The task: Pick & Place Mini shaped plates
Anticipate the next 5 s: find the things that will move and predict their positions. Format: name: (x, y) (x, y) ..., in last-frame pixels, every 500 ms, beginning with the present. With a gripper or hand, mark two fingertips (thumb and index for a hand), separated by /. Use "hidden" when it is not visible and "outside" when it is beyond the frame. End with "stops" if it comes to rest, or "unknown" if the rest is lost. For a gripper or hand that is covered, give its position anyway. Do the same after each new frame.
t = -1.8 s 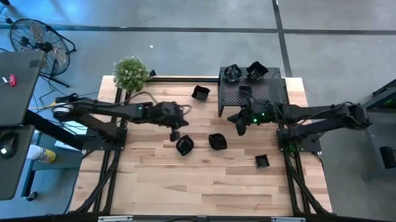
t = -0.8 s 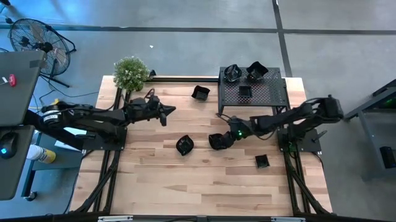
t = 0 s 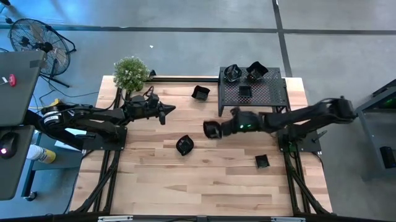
black rounded mini dish: (212, 129) (233, 66) (232, 67) (233, 72) stops
black rounded mini dish: (184, 145) (184, 145) (184, 145) (184, 145) (184, 145) (184, 145) (184, 145) (184, 145) (187, 140) (199, 119) (205, 108)
robot's left gripper: (176, 107)/(176, 107) (175, 105)/(175, 105) (175, 105)/(175, 105) (175, 105)/(175, 105) (175, 105)/(175, 105) (175, 105)/(175, 105) (178, 122)/(178, 122) (176, 136)/(178, 138) (179, 142)/(180, 143) (195, 114)/(195, 114) (197, 104)/(197, 104)
robot's right gripper: (216, 128)/(217, 128) (237, 71)/(237, 71) (236, 70)/(236, 70) (237, 71)/(239, 72) (237, 73)/(239, 75) (243, 65)/(247, 67) (242, 94)/(242, 94) (243, 100)/(244, 100) (244, 100)/(244, 100) (239, 103)/(239, 103) (215, 108)/(218, 107)

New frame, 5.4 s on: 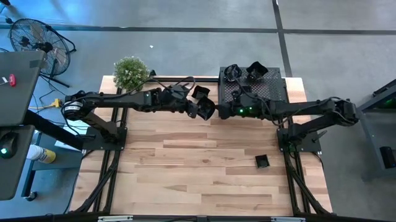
black rounded mini dish: (206, 109) (209, 103) (221, 82) (231, 73) stops
black flared square mini bowl: (200, 93) (200, 93) (200, 93) (200, 93) (200, 93) (200, 93) (200, 93) (199, 94) (198, 101) (207, 126) (215, 134)
robot's left gripper: (198, 105)/(198, 105) (195, 102)/(198, 104) (190, 93)/(190, 94) (189, 92)/(189, 92) (182, 84)/(182, 84) (185, 93)/(185, 93) (188, 91)/(191, 92) (190, 95)/(193, 96) (187, 98)/(188, 98) (201, 124)/(201, 124) (208, 130)/(208, 131)
robot's right gripper: (214, 107)/(215, 106) (216, 103)/(216, 103) (235, 75)/(235, 76) (241, 72)/(241, 72) (240, 69)/(242, 71) (242, 77)/(242, 77) (235, 80)/(235, 80) (234, 80)/(234, 80) (234, 82)/(234, 82) (236, 97)/(236, 97) (234, 111)/(234, 110)

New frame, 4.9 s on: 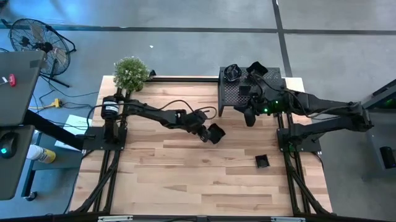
black flared square mini bowl: (215, 134) (215, 135) (215, 136) (216, 135) (216, 135) (216, 130) (238, 84) (253, 67) (255, 68) stops
robot's left gripper: (208, 130)/(208, 131) (204, 125)/(205, 127) (192, 116)/(192, 116) (187, 117)/(187, 117) stops
robot's right gripper: (234, 107)/(234, 107) (234, 120)/(235, 118) (226, 130)/(229, 128) (223, 134)/(227, 129) (223, 132)/(224, 131) (222, 128)/(222, 128) (243, 85)/(243, 85) (261, 65)/(261, 64) (264, 64)/(265, 63) (259, 87)/(260, 87) (258, 144)/(258, 143)

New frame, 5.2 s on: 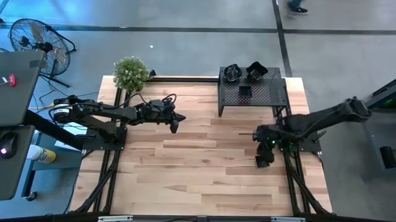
black flat square mini plate: (262, 161) (259, 162) (256, 163) (245, 144) (239, 104) (245, 89) stops
robot's left gripper: (186, 117)/(186, 117) (185, 118)/(185, 118) (185, 119)/(185, 119) (185, 120)/(185, 120) (185, 120)/(185, 120) (185, 120)/(185, 120) (186, 118)/(186, 118) (171, 106)/(171, 106) (158, 102)/(158, 102) (152, 102)/(153, 102) (152, 102)/(152, 102)
robot's right gripper: (257, 153)/(257, 151) (259, 159)/(259, 155) (256, 158)/(256, 158) (246, 153)/(246, 153) (246, 92)/(246, 92) (248, 86)/(249, 86) (251, 84)/(254, 84) (246, 91)/(246, 91) (262, 92)/(262, 91) stops

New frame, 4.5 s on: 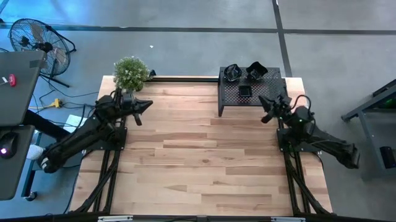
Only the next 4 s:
human hand: outside outside outside outside outside (0, 166)/(1, 152) (0, 151)/(1, 136) stops

